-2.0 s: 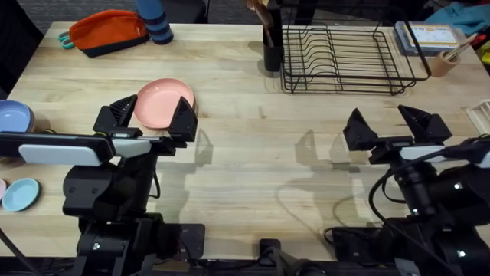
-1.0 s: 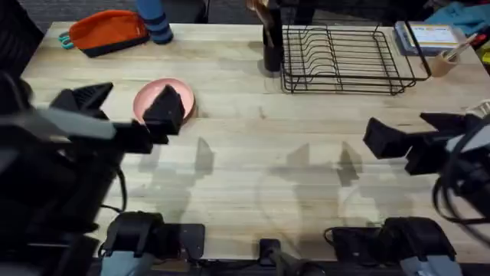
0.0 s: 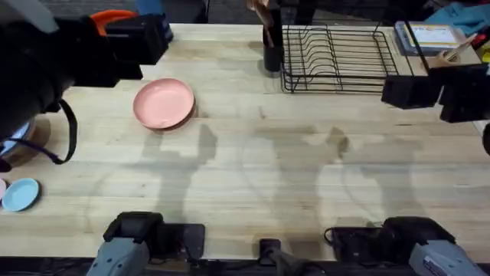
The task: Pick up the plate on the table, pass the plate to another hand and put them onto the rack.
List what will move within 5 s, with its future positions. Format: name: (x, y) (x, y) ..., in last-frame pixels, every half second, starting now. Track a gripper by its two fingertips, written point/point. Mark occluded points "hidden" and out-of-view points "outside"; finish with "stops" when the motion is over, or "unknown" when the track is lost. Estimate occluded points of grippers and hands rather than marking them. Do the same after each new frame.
pink plate: (164, 103) (164, 103) (164, 103) (162, 103) (160, 103) (156, 100) (182, 80) (213, 62) (234, 65) (253, 71) (271, 78)
left gripper: (101, 25)/(163, 14) (100, 46)/(146, 36) (98, 68)/(128, 58) (106, 88)/(131, 77) (116, 108)/(140, 97) (127, 110)/(136, 105) (155, 74)/(158, 71) (184, 54)/(187, 51) (204, 55)/(207, 52) (224, 60)/(226, 57) (243, 64)/(245, 61)
right gripper: (385, 78)/(430, 78) (385, 78)/(430, 78) (385, 78)/(430, 78) (385, 78)/(430, 78) (385, 78)/(430, 78) (385, 78)/(430, 78) (385, 78)/(430, 78) (386, 75)/(430, 76) (373, 72)/(413, 79) (358, 69)/(391, 82) (342, 66)/(370, 85)

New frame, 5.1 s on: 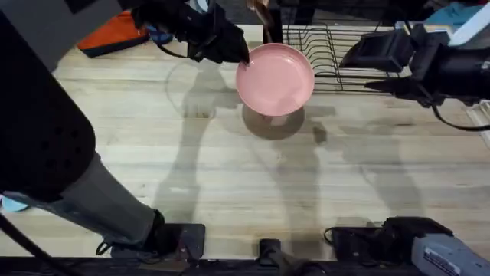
pink plate: (275, 80) (275, 80) (275, 80) (275, 81) (274, 81) (272, 80) (272, 79) (272, 78) (278, 70) (293, 51) (321, 33)
right gripper: (339, 66)/(365, 86) (326, 74)/(351, 93) (291, 77)/(317, 90) (290, 74)/(312, 87) (295, 80)/(308, 86) (302, 84)/(305, 85) (302, 80)/(305, 82) (302, 76)/(305, 78) (308, 62)/(311, 65) (324, 33)/(328, 36) (354, 13)/(358, 16)

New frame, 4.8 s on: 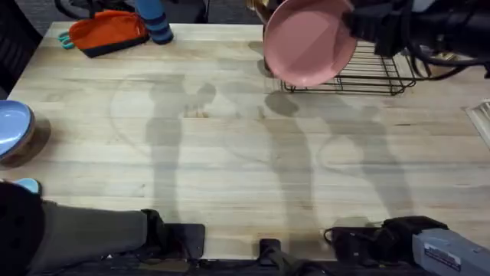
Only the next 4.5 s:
pink plate: (310, 40) (338, 23) (354, 10) (348, 12) (347, 13) (341, 22) (334, 33) (328, 44) stops
right gripper: (342, 16)/(346, 20) (371, 8)/(375, 11) (386, 1)/(389, 3) (372, 1)/(375, 2) (365, 2)/(368, 2) (357, 10)/(360, 8) (348, 20)/(352, 17) (342, 29)/(345, 26) (335, 44)/(350, 11) (353, 32)/(365, 5)

